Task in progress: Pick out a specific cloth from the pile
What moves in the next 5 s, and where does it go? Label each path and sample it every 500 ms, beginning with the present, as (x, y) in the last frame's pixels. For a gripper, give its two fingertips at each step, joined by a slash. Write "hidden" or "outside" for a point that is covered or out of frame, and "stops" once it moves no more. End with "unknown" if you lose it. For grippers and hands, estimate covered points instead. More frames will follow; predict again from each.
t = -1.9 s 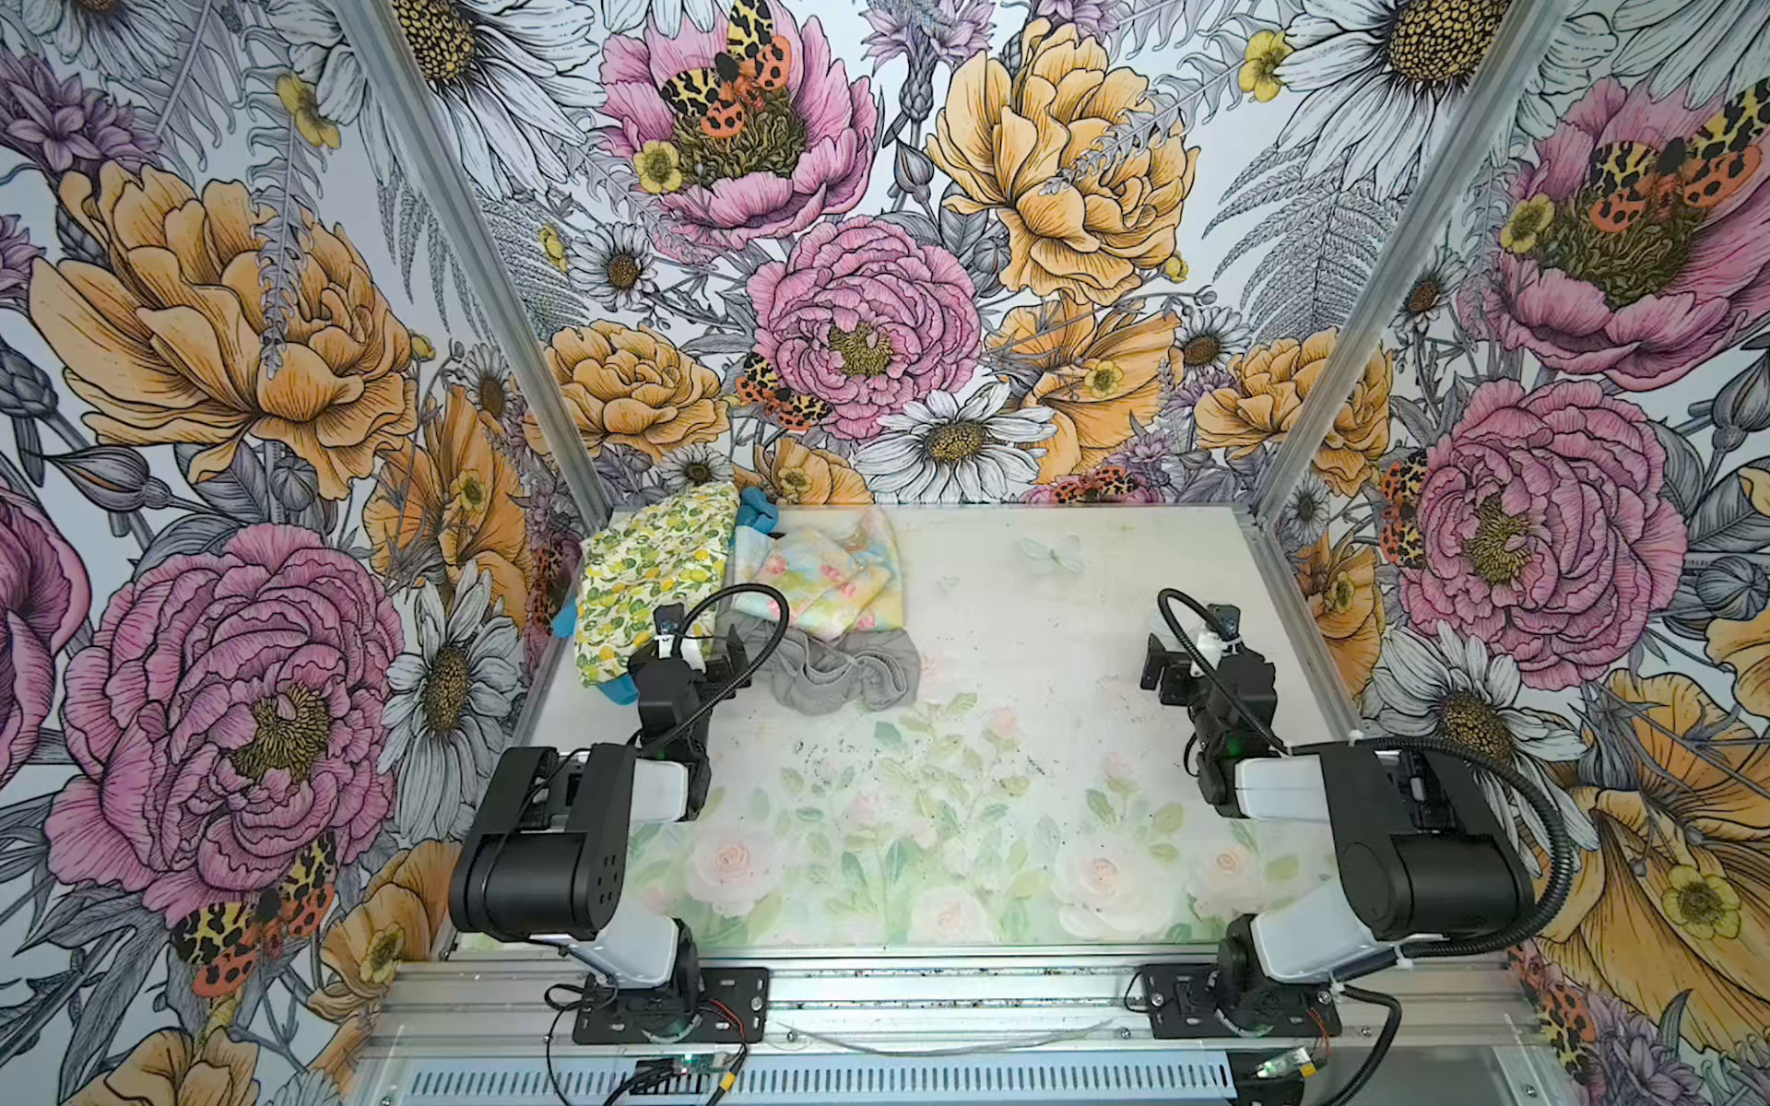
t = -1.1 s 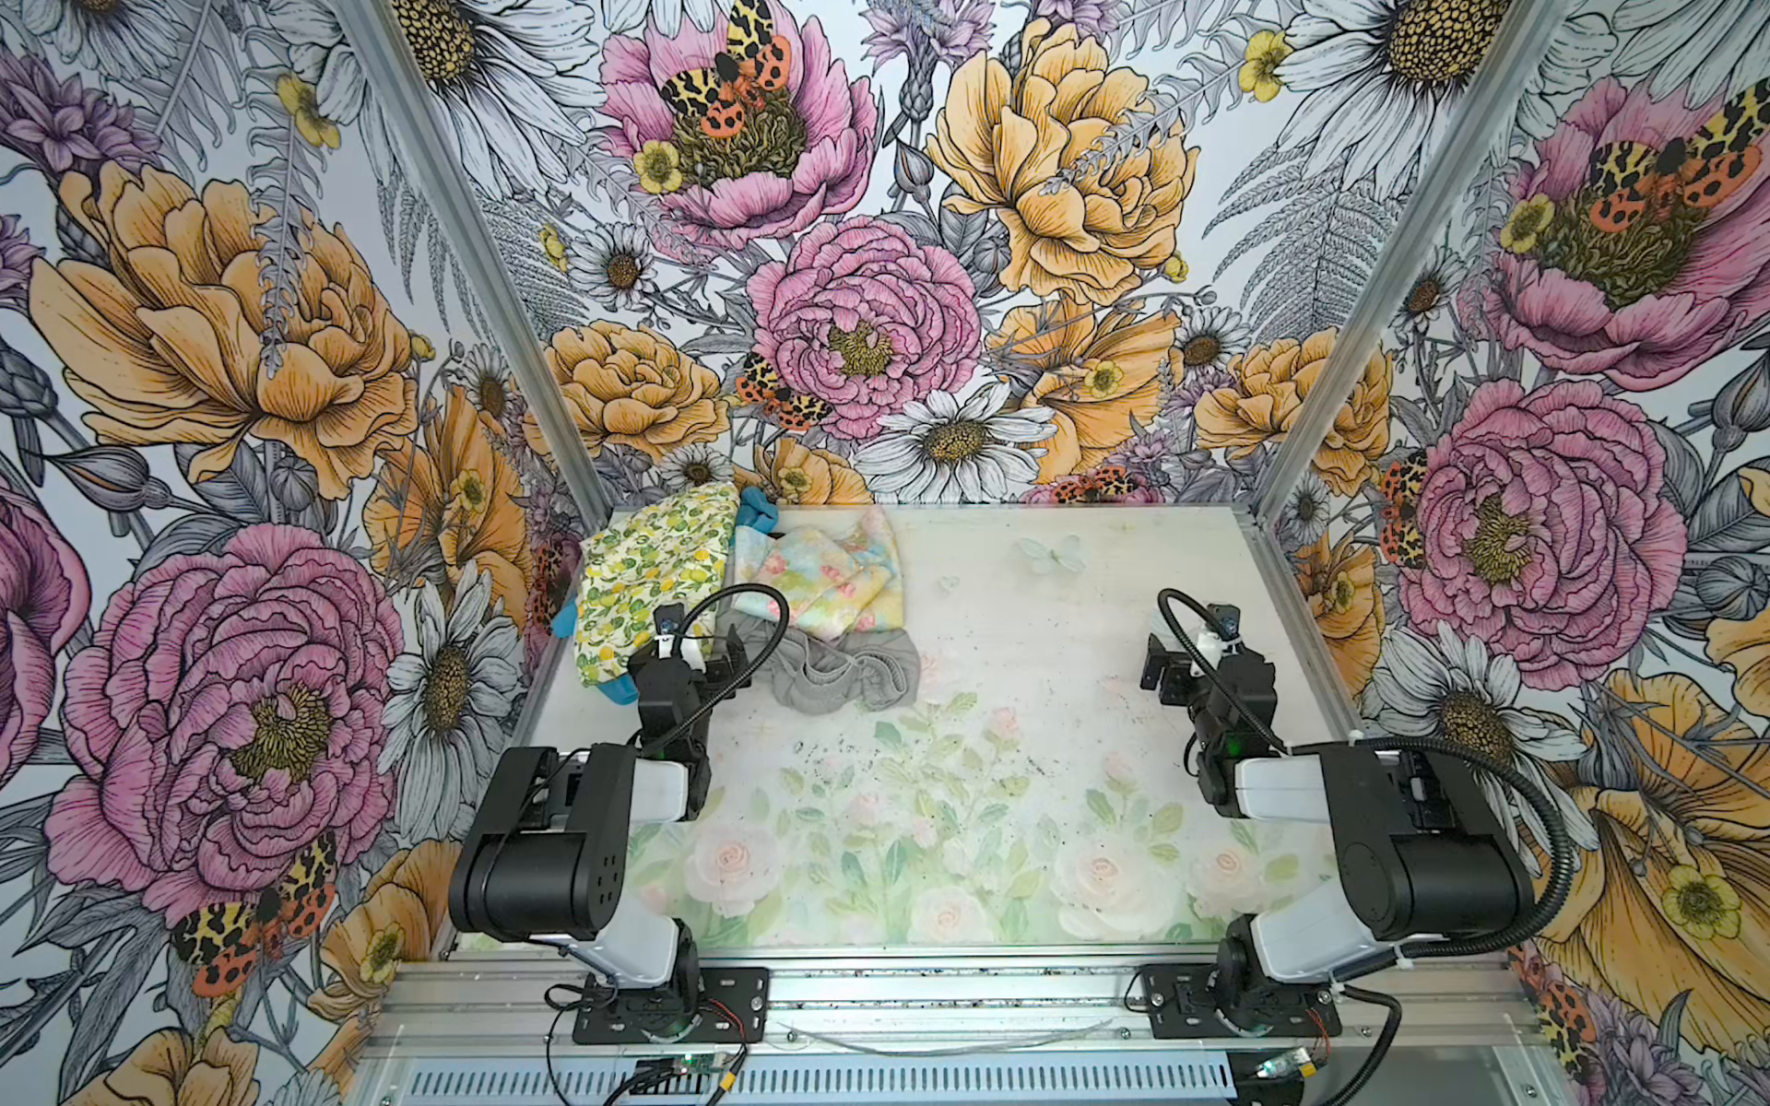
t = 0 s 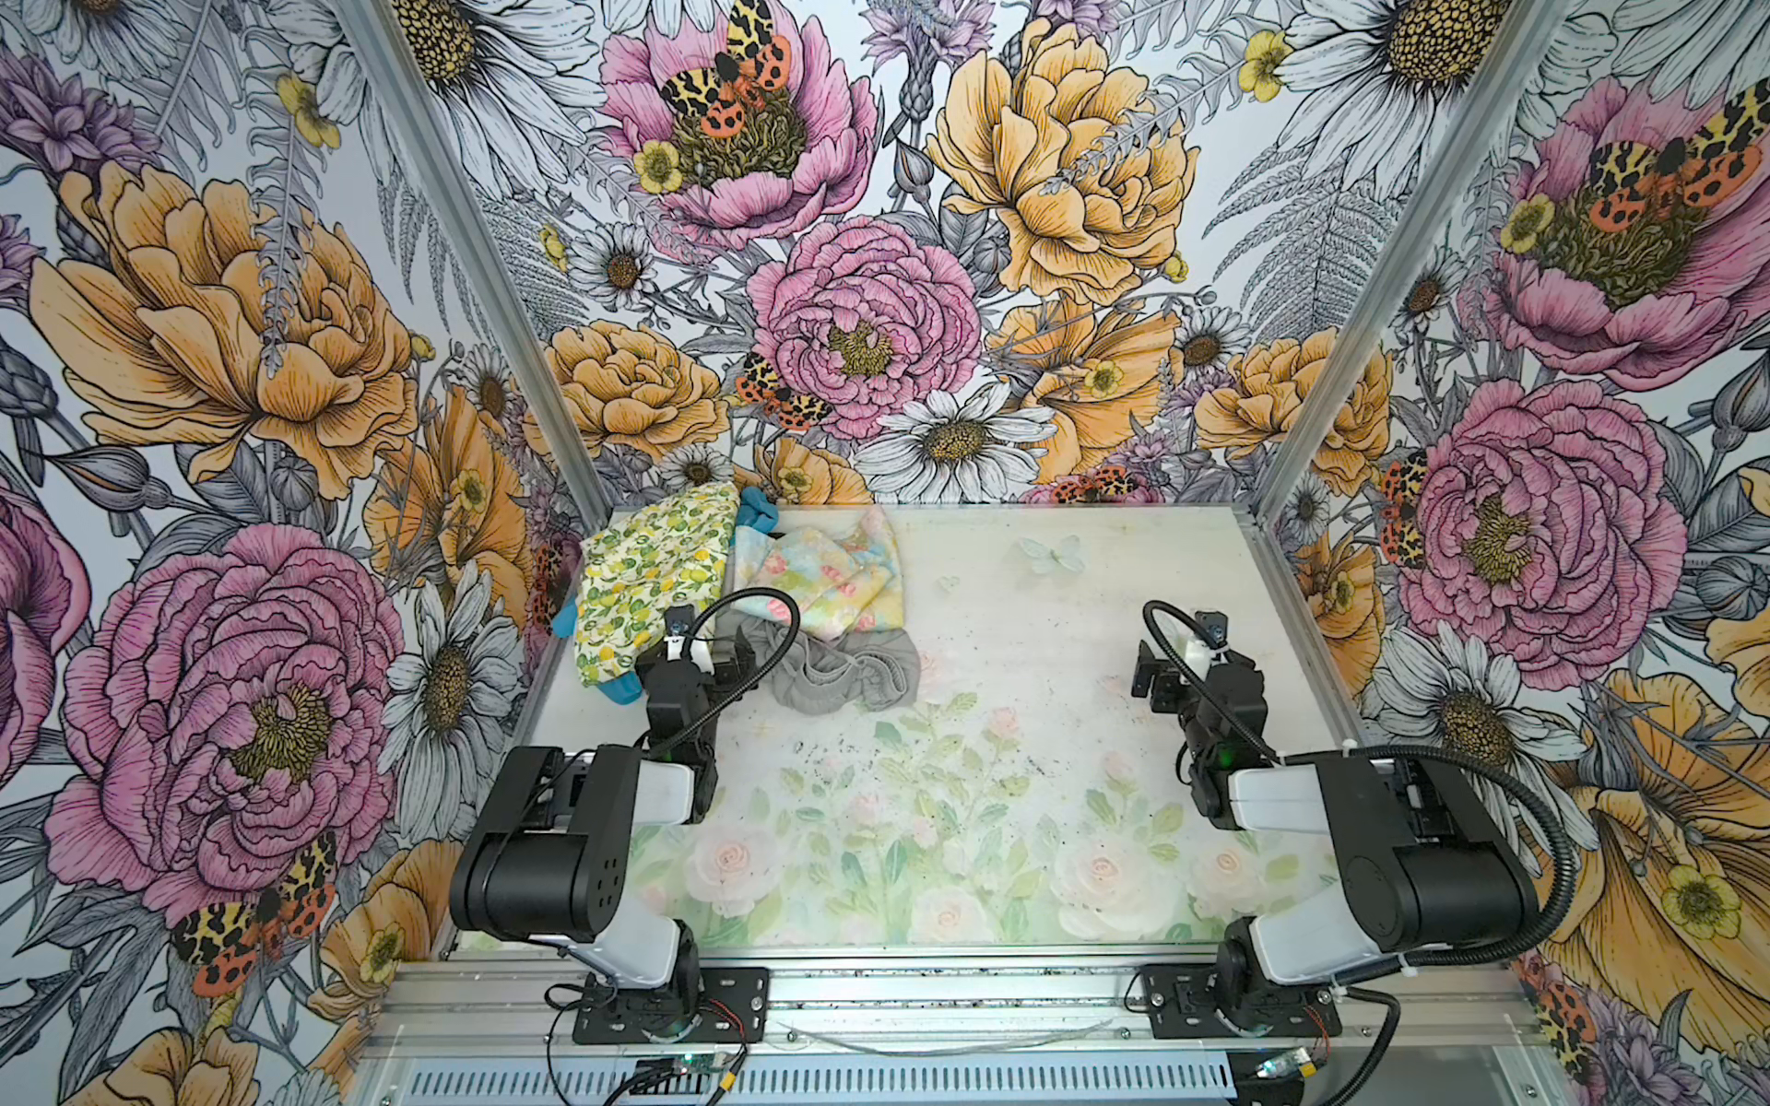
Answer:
robot's left gripper: (669, 637)/(738, 632) (651, 591)/(725, 576) (592, 648)/(662, 608) (592, 752)/(635, 696) (615, 735)/(621, 701) (614, 718)/(618, 689) (627, 707)/(633, 681) (623, 705)/(627, 682) (619, 705)/(622, 681) (623, 689)/(624, 680) (616, 676)/(616, 676)
robot's right gripper: (1145, 644)/(1213, 650) (1125, 609)/(1199, 611) (1005, 582)/(1076, 575) (902, 624)/(960, 604) (894, 622)/(948, 594) (881, 629)/(925, 598) (851, 674)/(882, 640) stops

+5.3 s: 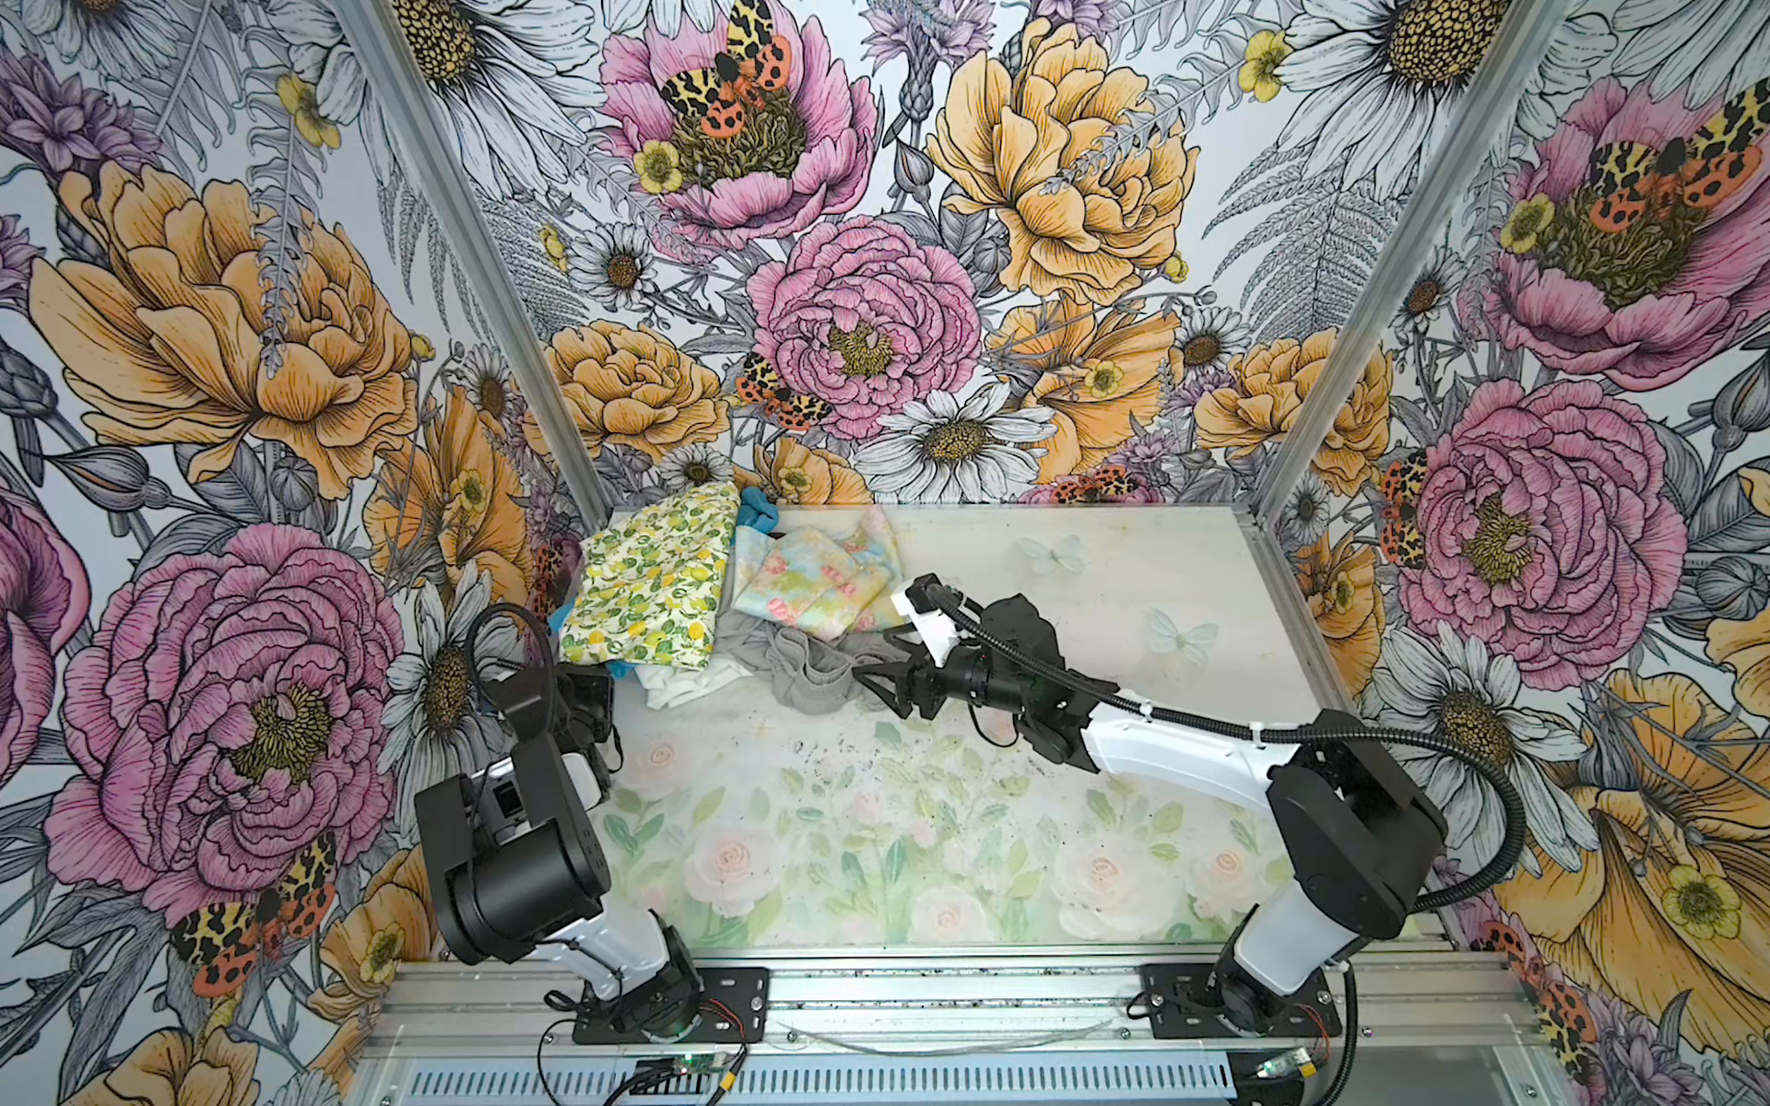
blue cloth: (653, 581) (647, 572) (647, 566) (653, 546) (684, 515) (727, 507) (771, 521) (795, 572) (808, 626) (813, 623) (835, 607)
lemon print cloth: (650, 578) (647, 567) (651, 535) (657, 508) hidden (658, 539) (643, 559) stops
robot's left gripper: (598, 664)/(598, 664) (573, 622)/(573, 622) (561, 554)/(561, 554) (607, 470)/(607, 470) (671, 404)/(672, 404) (708, 368)/(708, 368) (772, 380)/(772, 380) (819, 451)/(819, 450) (825, 520)/(825, 520) (821, 556)/(821, 556) (805, 582)/(831, 582)
robot's right gripper: (855, 671)/(884, 641) (858, 662)/(889, 633) (861, 659)/(893, 633) (867, 651)/(902, 628) (869, 627)/(908, 606) (859, 586)/(900, 566) (802, 614)/(853, 574) (785, 595)/(847, 566) (817, 554)/(842, 545) (840, 573)/(840, 573) (854, 532)/(855, 532)

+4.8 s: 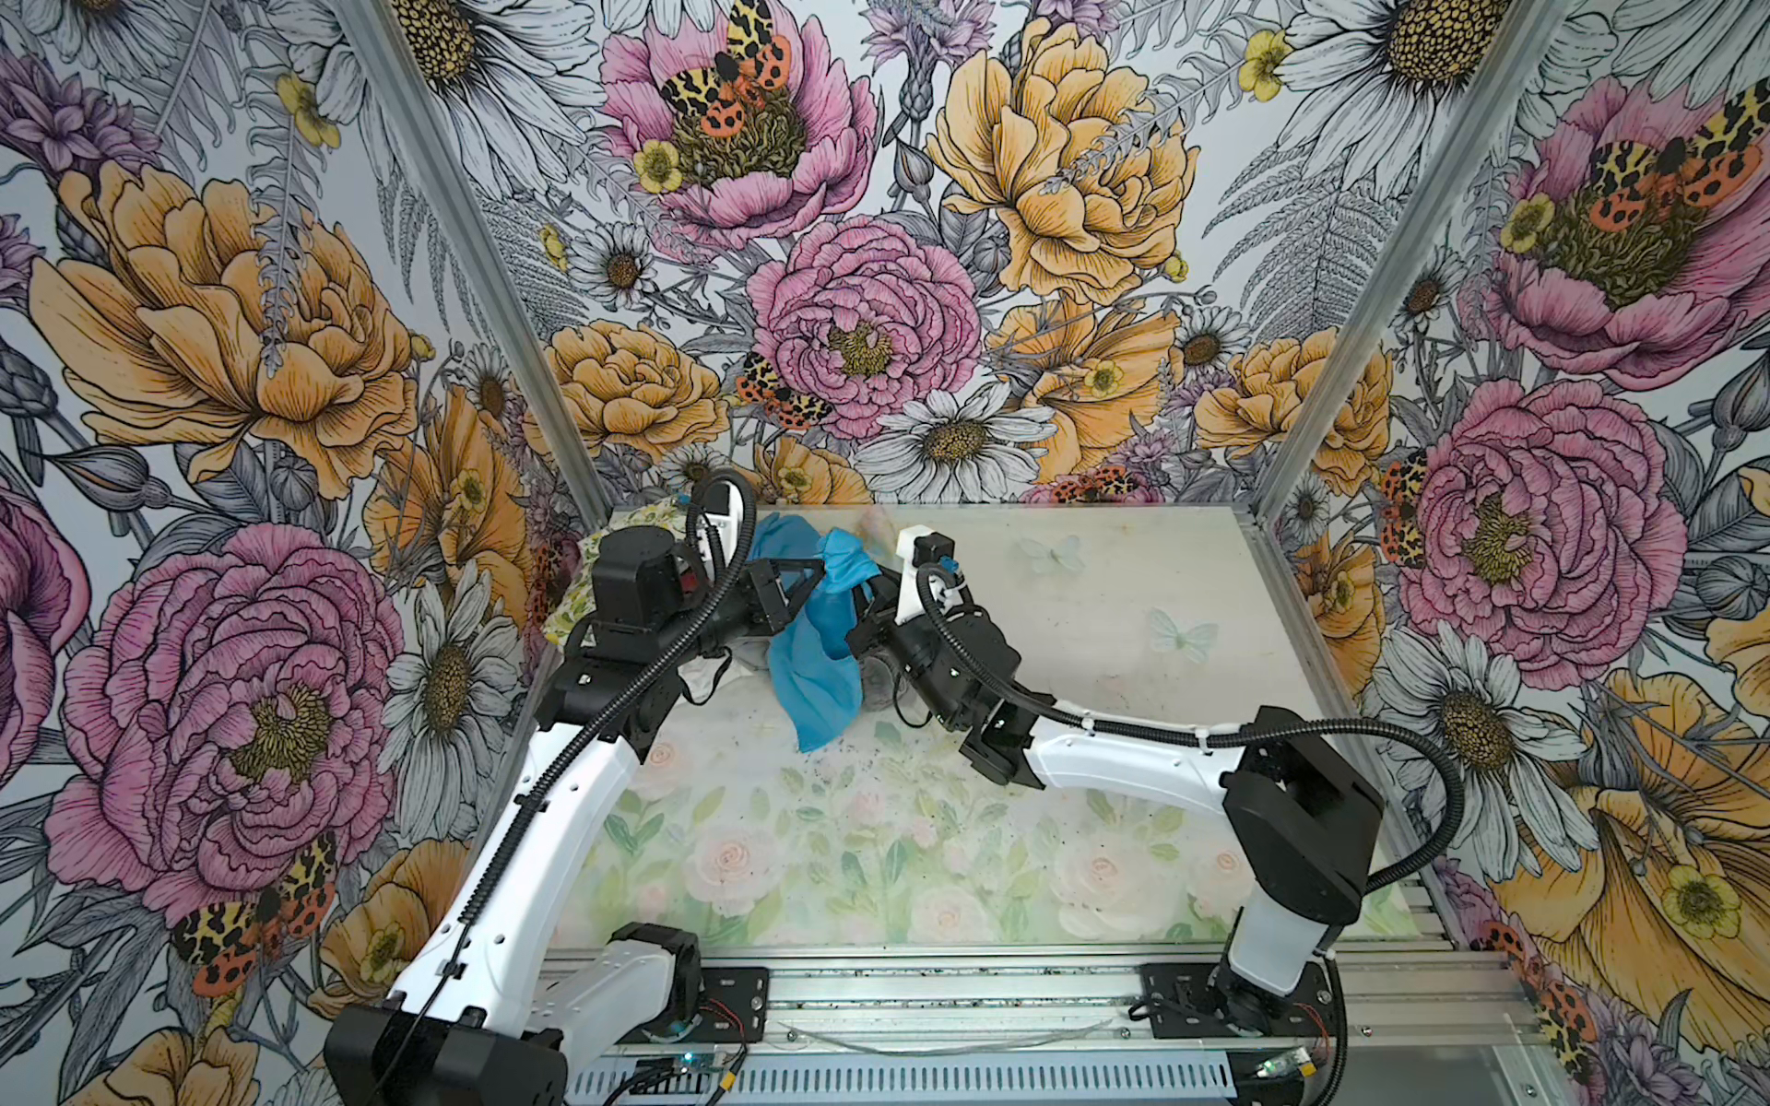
blue cloth: (816, 619) (863, 589) (938, 567) (1092, 553) (1209, 611) (1175, 608) (1161, 542) (1156, 592) (1150, 602) stops
robot's left gripper: (813, 570)/(821, 569) (795, 602)/(836, 602) (800, 607)/(845, 611) (831, 623)/(877, 630) (859, 638)/(904, 650) (857, 636)/(902, 649) (848, 636)/(895, 646) stops
robot's right gripper: (849, 561)/(851, 560) (884, 489)/(886, 489) (950, 439)/(952, 439) (1149, 393)/(1151, 394) (1261, 452)/(1263, 452) (1220, 452)/(1221, 453) (1213, 384)/(1214, 384) (1210, 526)/(1212, 526) (1186, 586)/(1187, 586) (1166, 596)/(1167, 596) (1155, 611)/(1156, 611)

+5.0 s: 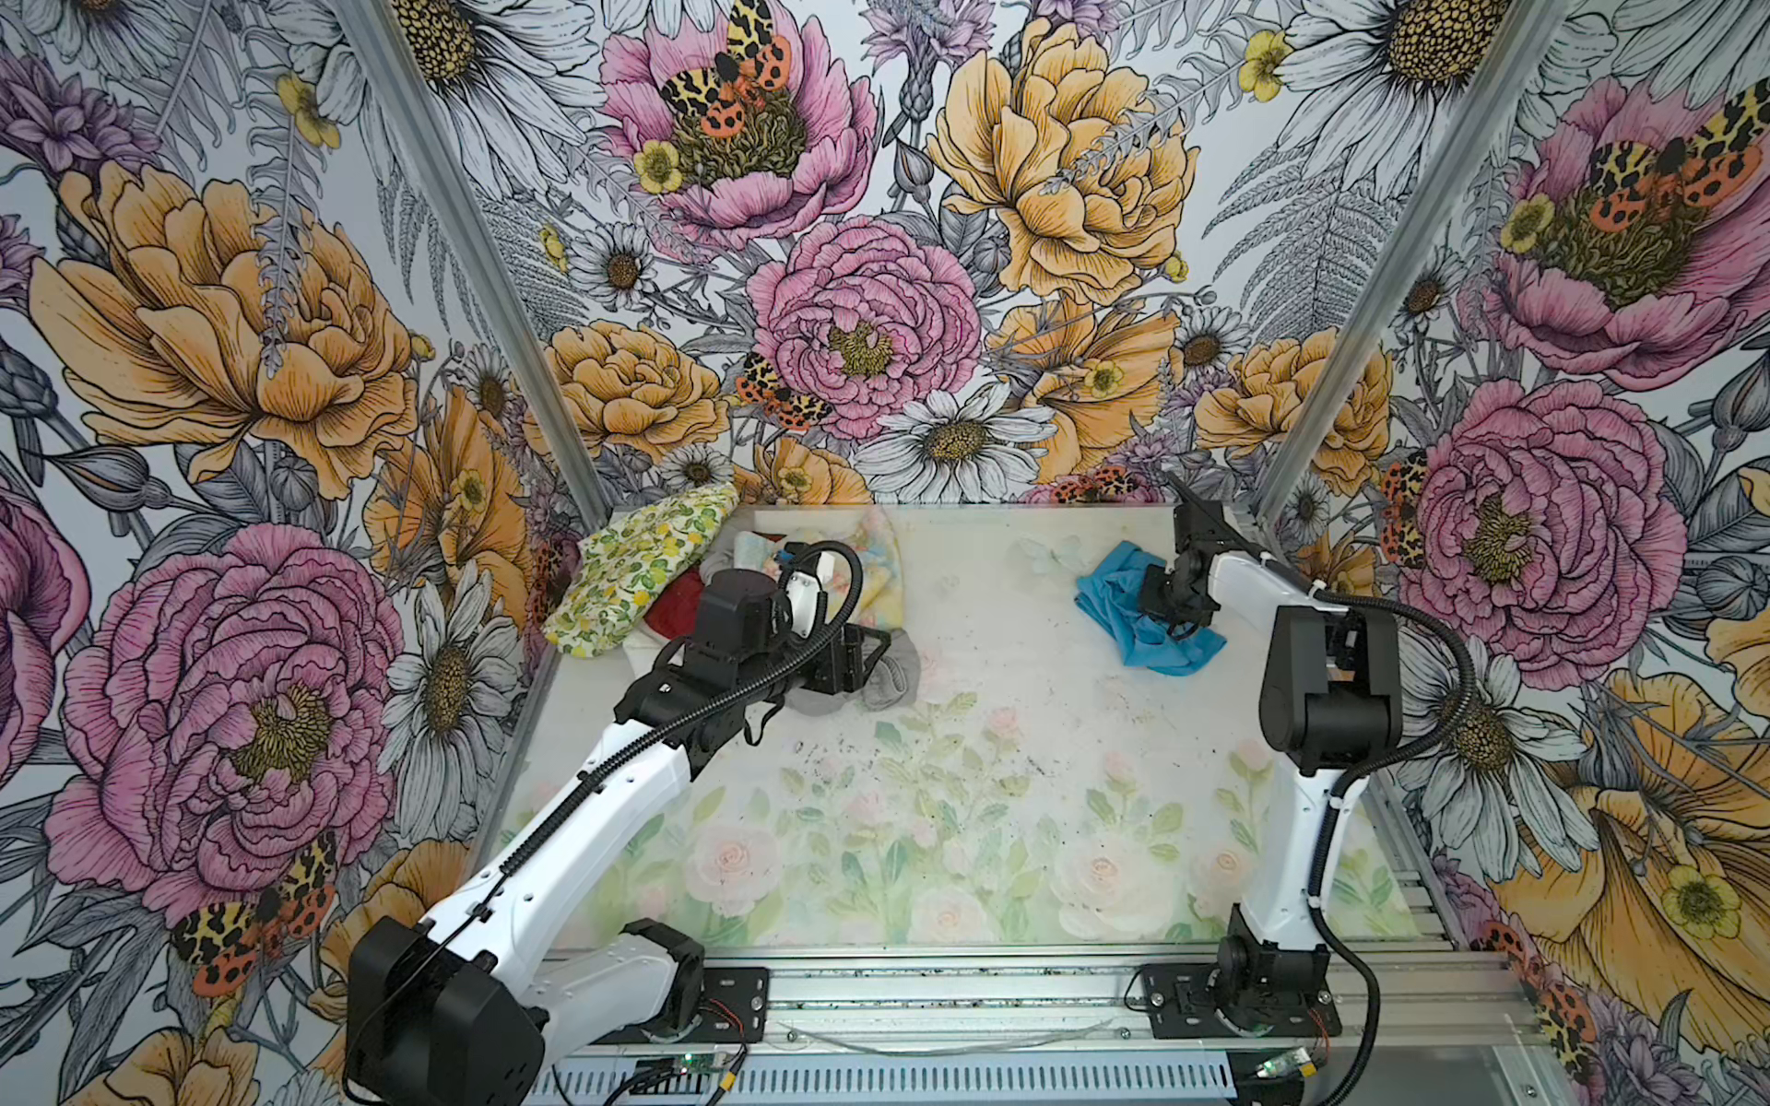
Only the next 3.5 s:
robot's left gripper: (839, 633)/(885, 641) (825, 628)/(874, 636) (775, 618)/(843, 622) (705, 618)/(779, 608) (662, 643)/(737, 631) (645, 643)/(716, 629) (644, 646)/(712, 632) (669, 647)/(737, 641)
robot's right gripper: (1155, 611)/(1156, 611) (1146, 592)/(1182, 604) (1173, 511)/(1241, 533) (1205, 548)/(1284, 565) (1185, 653)/(1258, 670) (1172, 647)/(1242, 661) (1168, 639)/(1238, 652) (1154, 638)/(1221, 647)

